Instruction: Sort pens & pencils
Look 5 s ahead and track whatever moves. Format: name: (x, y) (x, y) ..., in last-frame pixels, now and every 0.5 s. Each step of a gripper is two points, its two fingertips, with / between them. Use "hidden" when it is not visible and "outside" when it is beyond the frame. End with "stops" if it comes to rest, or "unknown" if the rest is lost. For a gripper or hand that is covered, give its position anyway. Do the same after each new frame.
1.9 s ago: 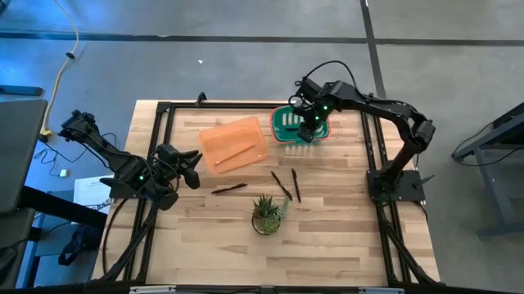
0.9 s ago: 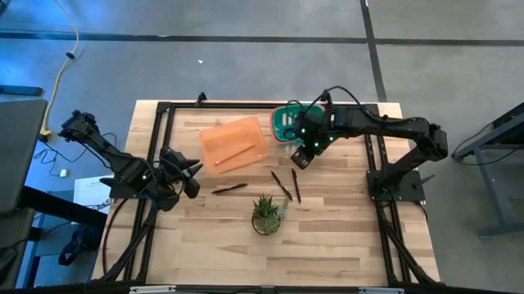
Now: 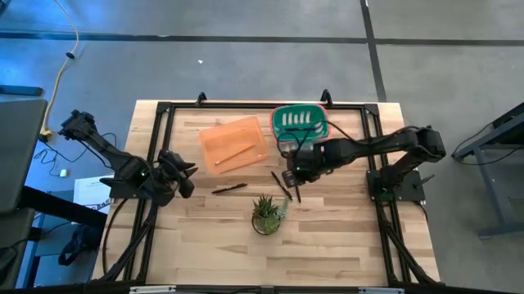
robot's right gripper: (296, 180)/(300, 179) (296, 185)/(301, 184) (295, 187)/(299, 186) (295, 186)/(299, 185) (292, 184)/(296, 183) (294, 184)/(297, 183) (294, 187)/(298, 186) (294, 188)/(298, 187) (298, 188)/(302, 187) stops

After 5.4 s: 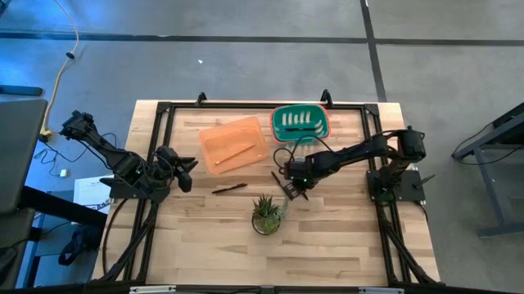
black pen: (298, 186) (300, 186) (301, 186) (303, 185) (303, 181) (302, 176) (303, 167) (306, 154) (311, 141) (315, 126) (311, 123)
robot's right gripper: (301, 190)/(305, 188) (304, 189)/(304, 189) (305, 188)/(305, 188) (305, 189)/(305, 189) (304, 187)/(304, 187) (304, 180)/(304, 180) (304, 170)/(304, 170) (307, 160)/(307, 160) (313, 142)/(313, 142) (317, 128)/(317, 128) (313, 125)/(313, 125)

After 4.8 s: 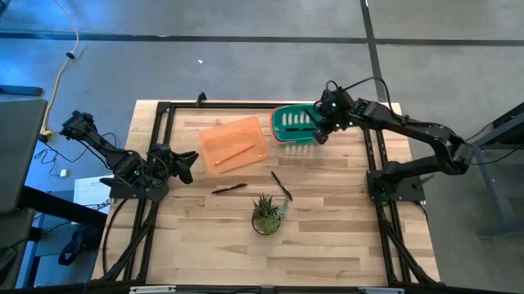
black pen: (314, 123) (307, 123) (304, 123) (305, 122) (304, 123) (306, 127) stops
robot's right gripper: (316, 125)/(316, 125) (307, 124)/(307, 124) (307, 125)/(307, 125) (309, 124)/(309, 124) (307, 126)/(307, 126) (306, 127)/(307, 124) (304, 124)/(306, 121) (302, 119)/(304, 116) (299, 137)/(300, 133) (296, 154)/(297, 150) (293, 165)/(295, 162)

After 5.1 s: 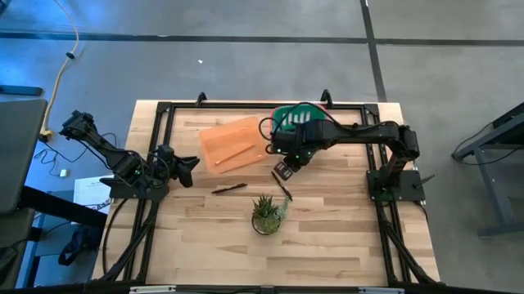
robot's right gripper: (292, 166)/(295, 163) (292, 176)/(296, 175) (281, 182)/(285, 181) (277, 177)/(284, 175) (275, 179)/(281, 177) (275, 181)/(281, 180) (275, 183)/(282, 181) (276, 184)/(282, 182) (277, 186)/(283, 184) (278, 187)/(284, 185) (282, 186)/(285, 185)

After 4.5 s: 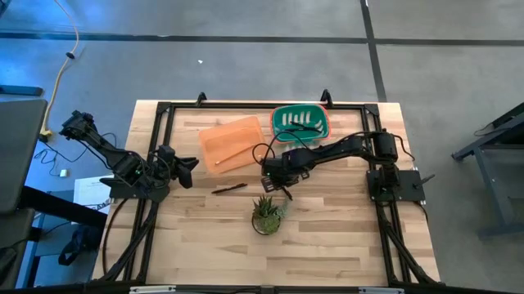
black pen: (282, 185) (283, 186) (285, 186) (286, 186) (287, 186) (288, 186) (288, 185) (291, 181) (290, 182) (289, 177) (289, 174)
robot's right gripper: (278, 187)/(284, 185) (282, 186)/(285, 185) (286, 186)/(289, 185) (289, 185)/(292, 184) (288, 186)/(291, 184) (290, 184)/(290, 184) (290, 183)/(290, 183) (291, 181)/(291, 181) (290, 182)/(290, 182) (289, 177)/(289, 177) (288, 173)/(288, 173)

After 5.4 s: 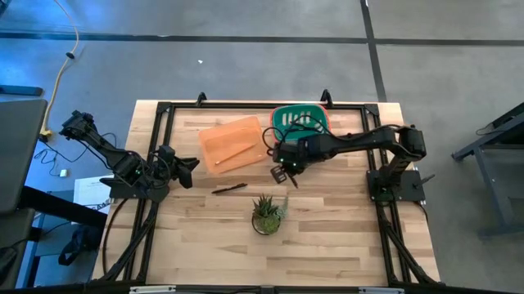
black pen: (288, 172) (287, 170) (287, 159) (295, 145) (300, 136) (303, 131) (306, 127) (304, 128) stops
robot's right gripper: (287, 172)/(287, 172) (285, 169)/(285, 169) (287, 158)/(287, 158) (294, 147)/(294, 147) (303, 130)/(303, 130) (307, 115)/(307, 115) (304, 117)/(304, 117) (300, 126)/(300, 126) (302, 130)/(302, 130) (302, 132)/(302, 130) (301, 128)/(301, 126)

